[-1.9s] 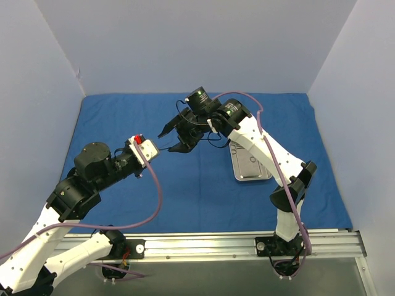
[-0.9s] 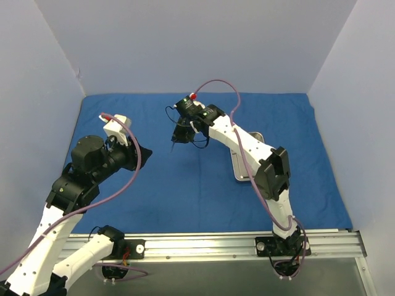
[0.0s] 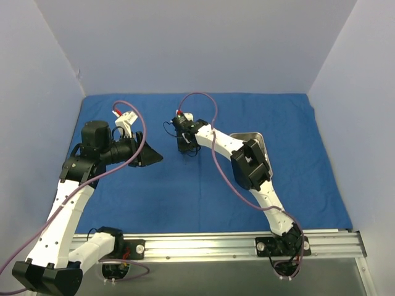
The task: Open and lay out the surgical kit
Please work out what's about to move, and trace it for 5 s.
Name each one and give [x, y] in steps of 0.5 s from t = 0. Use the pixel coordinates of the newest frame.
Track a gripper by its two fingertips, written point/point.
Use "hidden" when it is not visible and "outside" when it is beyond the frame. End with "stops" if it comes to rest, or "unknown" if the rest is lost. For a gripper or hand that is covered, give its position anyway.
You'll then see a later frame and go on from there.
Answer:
steel tweezers: hidden hidden [261, 162] [261, 162] [261, 162] [260, 162] [259, 161] [254, 157] [252, 153] hidden hidden
ring-handled steel forceps: hidden [243, 146] [243, 146] [243, 146] [243, 146] [243, 146] [241, 146] [229, 142] [218, 138] stops
steel surgical scissors: hidden hidden [251, 151] [251, 151] [251, 151] [251, 151] [250, 151] [247, 148] [247, 150] [242, 147] [245, 163]
left gripper: [163, 157]/[162, 160] [167, 161]/[166, 163] [167, 161]/[166, 163] [165, 157]/[163, 160] [164, 156]/[162, 158] [164, 156]/[162, 159] [166, 157]/[165, 159] [184, 153]/[183, 156] [198, 150]/[196, 152] [199, 149]/[197, 152] [191, 151]/[189, 154]
right gripper: [181, 152]/[185, 152] [183, 142]/[190, 142] [230, 136]/[238, 138] [253, 141]/[260, 142] [253, 147]/[259, 147] [254, 150]/[259, 151] [256, 153]/[259, 153] [253, 150]/[255, 151] [251, 151]/[254, 152] [234, 147]/[237, 147] [233, 149]/[236, 150]

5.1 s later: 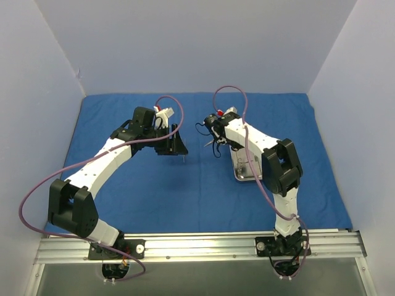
steel tweezers: hidden hidden [198, 136] [196, 136] [191, 137] [181, 137] [170, 147] [170, 150] stops
left gripper: [188, 152]/[186, 155] [192, 146]/[190, 149] [195, 140]/[193, 142] [196, 139]/[194, 142] [194, 139]/[192, 141] [185, 139]/[183, 140] [172, 151]/[170, 151] [172, 153]/[167, 154] [175, 155]/[166, 156] [171, 154]/[160, 156] [169, 154]/[158, 155]
right gripper: [234, 150]/[236, 150] [216, 141]/[218, 142] [198, 132]/[200, 134] [195, 131]/[197, 133] [193, 130]/[197, 132] [193, 125]/[203, 129] [205, 122]/[216, 128] [207, 126]/[219, 132] [208, 131]/[220, 136] [211, 136]/[220, 139] [213, 137]/[219, 139]

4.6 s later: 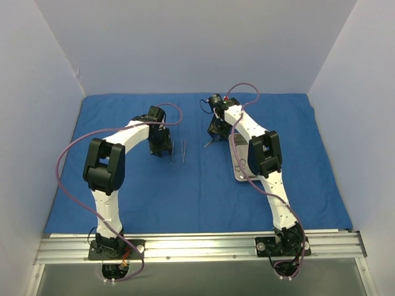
ring-handled steel forceps: [217, 138] [216, 138] [214, 138] [208, 137] stops
right gripper: [211, 136]/[220, 139] [213, 137]/[218, 139] [213, 136]/[216, 137] [207, 130]/[212, 132] [203, 131]/[213, 133] [201, 132]/[212, 135] [202, 134]/[212, 136] [204, 133]/[212, 135] [206, 131]/[213, 133] [208, 123]/[214, 125] [210, 123]/[217, 125]

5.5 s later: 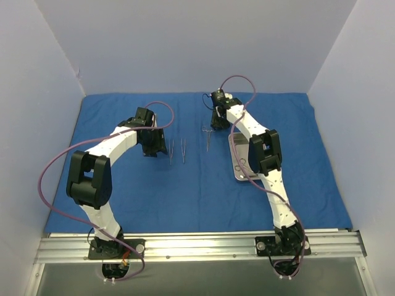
left gripper: [167, 154]/[156, 157] [166, 154]/[155, 157] [165, 154]/[154, 157] [170, 148]/[161, 151] [185, 134]/[179, 137] [195, 138]/[190, 141] [208, 139]/[201, 141] [208, 142]/[202, 142] [209, 144]/[203, 144] stops
right gripper: [212, 128]/[217, 129] [212, 129]/[216, 130] [213, 129]/[217, 130] [214, 129]/[218, 130] [215, 130]/[218, 131] [215, 132]/[218, 132] [214, 132]/[217, 132] [215, 132]/[218, 132] [215, 132]/[218, 132] [216, 132]/[219, 132] [223, 129]/[226, 129]

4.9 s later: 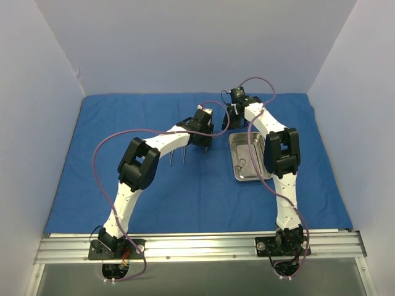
right gripper: [222, 129]/[225, 129] [230, 126]/[233, 127] [230, 127]/[233, 127] [231, 127]/[235, 127] [231, 127]/[235, 128] [231, 127]/[235, 128] [231, 128]/[234, 129] [231, 128]/[234, 129] [232, 127]/[235, 129] [233, 127]/[236, 128] [239, 125]/[242, 126]

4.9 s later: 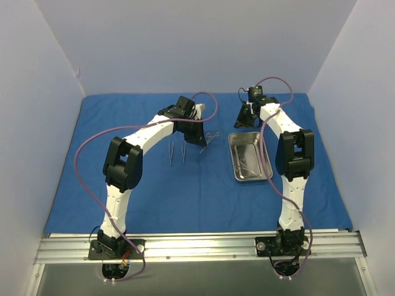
ring-handled steel forceps: [209, 141] [236, 144] [246, 162] [251, 165] [251, 165] [250, 165] [250, 165] [248, 154] [206, 152] [194, 173] [194, 183]
left gripper: [207, 145]/[205, 146] [233, 147]/[231, 149] [241, 157]/[234, 157] [233, 152]/[225, 152] [210, 142]/[204, 144] [198, 136]/[193, 139] [196, 137]/[190, 139] [191, 135]/[183, 138] [167, 137]/[159, 144] [158, 154]/[154, 162] [171, 170]/[169, 177]
right gripper: [234, 126]/[237, 128] [273, 114]/[276, 117] [268, 123]/[270, 126] [252, 136]/[256, 138] [249, 152]/[256, 156] [246, 161]/[253, 165] [248, 164]/[252, 166] [247, 154]/[249, 155] [205, 153]/[208, 154] [192, 174]/[195, 175] [192, 184]/[194, 185]

